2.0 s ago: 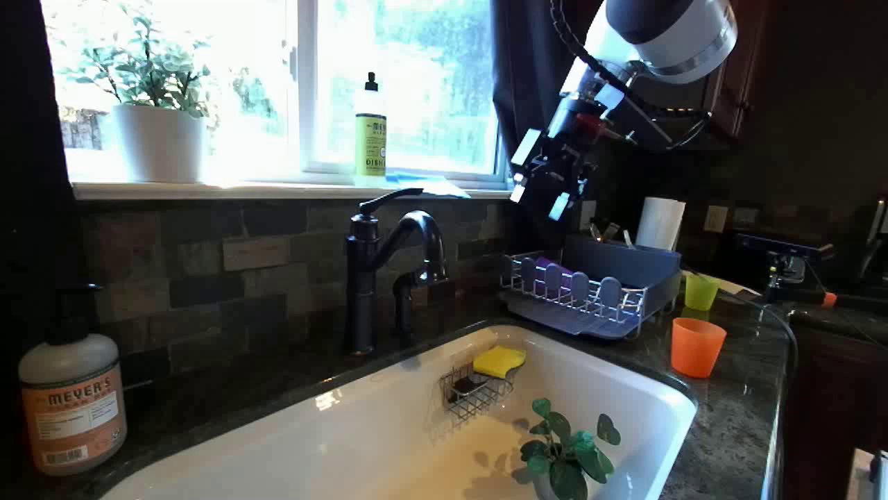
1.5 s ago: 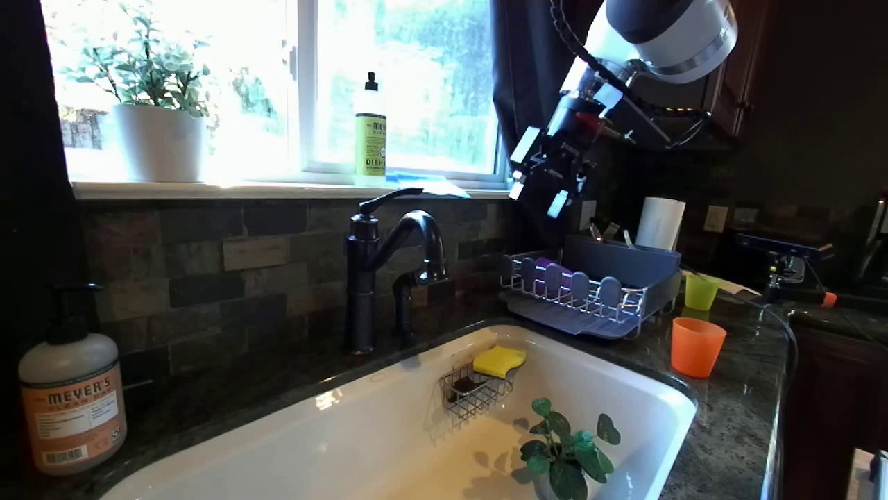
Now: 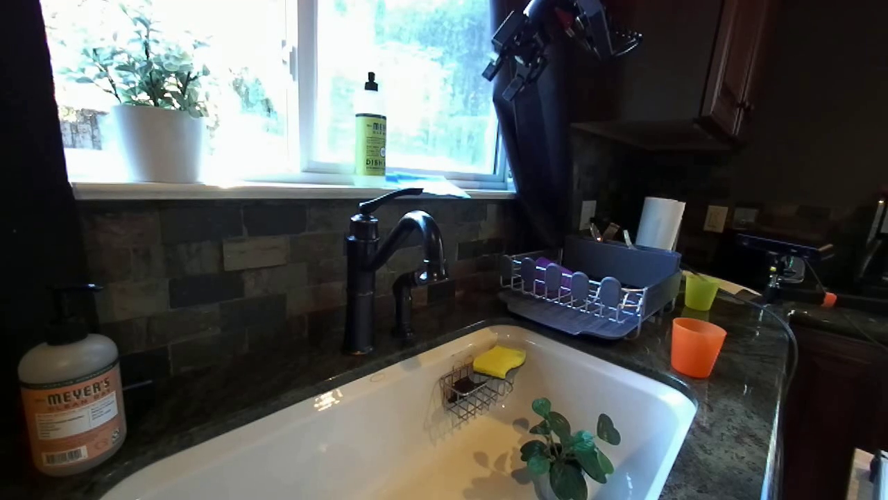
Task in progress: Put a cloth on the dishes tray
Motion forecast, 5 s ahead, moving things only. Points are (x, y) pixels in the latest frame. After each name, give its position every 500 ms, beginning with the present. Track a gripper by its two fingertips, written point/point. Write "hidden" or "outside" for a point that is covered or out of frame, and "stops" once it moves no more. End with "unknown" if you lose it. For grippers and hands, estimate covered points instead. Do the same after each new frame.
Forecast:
blue cloth: (426, 185) (426, 185) (426, 185) (426, 185) (426, 185) (426, 185) (426, 185) (426, 184) (425, 184) (434, 183) (479, 180)
gripper: (506, 99)/(487, 81) (489, 74)/(465, 60) (479, 94)/(452, 83) (478, 151)/(452, 141) (473, 170)/(444, 166) (470, 170)/(441, 164) (469, 177)/(442, 167) (457, 185)/(433, 175) (441, 187)/(431, 182) (434, 184)/(433, 184) (464, 147)/(464, 147)

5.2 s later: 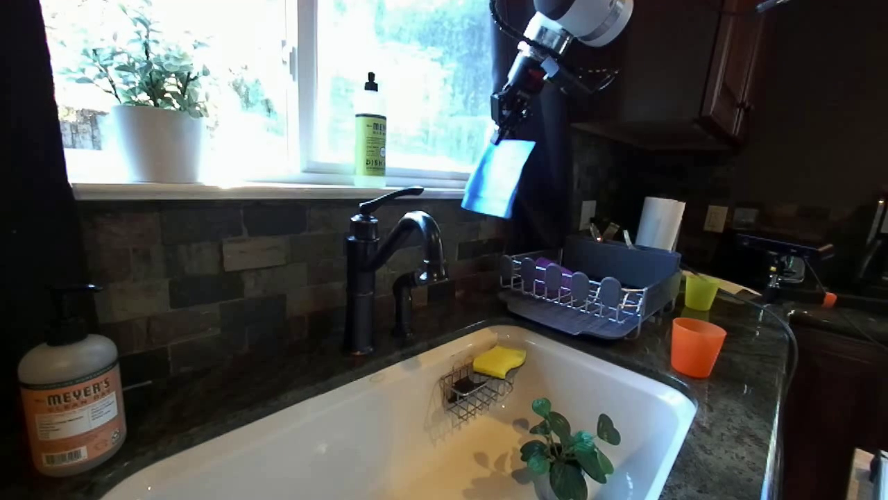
blue cloth: (497, 179) (559, 194) (589, 210) (589, 221) (579, 227) (563, 241) (558, 247) (561, 251) (565, 260) (566, 268) (565, 270)
gripper: (494, 145)/(494, 145) (558, 161)/(558, 161) (566, 180)/(566, 180) (576, 185)/(576, 185) (562, 194)/(562, 194) (544, 207)/(544, 207) (539, 214)/(539, 214) (541, 217)/(540, 217) (545, 237)/(545, 237) (538, 250)/(538, 250) (540, 253)/(534, 259)

